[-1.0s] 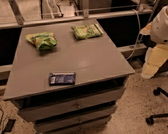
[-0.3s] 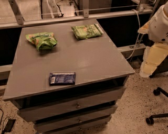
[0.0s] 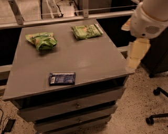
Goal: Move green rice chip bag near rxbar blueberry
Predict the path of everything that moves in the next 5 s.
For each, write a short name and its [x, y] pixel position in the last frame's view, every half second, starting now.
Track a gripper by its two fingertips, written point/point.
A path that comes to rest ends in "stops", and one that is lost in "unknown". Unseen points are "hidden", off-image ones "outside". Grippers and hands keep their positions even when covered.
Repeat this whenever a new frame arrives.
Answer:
robot gripper: [130, 69]/[122, 28] [88, 63]/[81, 24] [62, 61]/[56, 24] [62, 56]/[56, 21] [60, 46]/[55, 16] [59, 44]/[54, 18] [56, 49]/[54, 24] [54, 53]/[56, 27] [55, 53]/[58, 28] [51, 53]/[54, 28] [46, 51]/[49, 30]

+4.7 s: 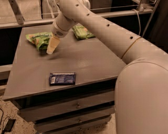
green rice chip bag: [42, 41] [42, 41] [43, 41] [47, 40] [56, 37] [53, 43] [50, 48] [47, 53] [47, 57] [48, 62] [53, 70]
robot gripper: [49, 53]/[52, 27] [45, 51]/[47, 31] [45, 48]/[46, 35] [50, 46]/[50, 38] [60, 42]/[58, 35] [59, 48]/[57, 38] [59, 53]/[55, 41] [60, 58]/[54, 44] [63, 61]/[53, 47] [67, 65]/[50, 45] [73, 73]/[44, 34]

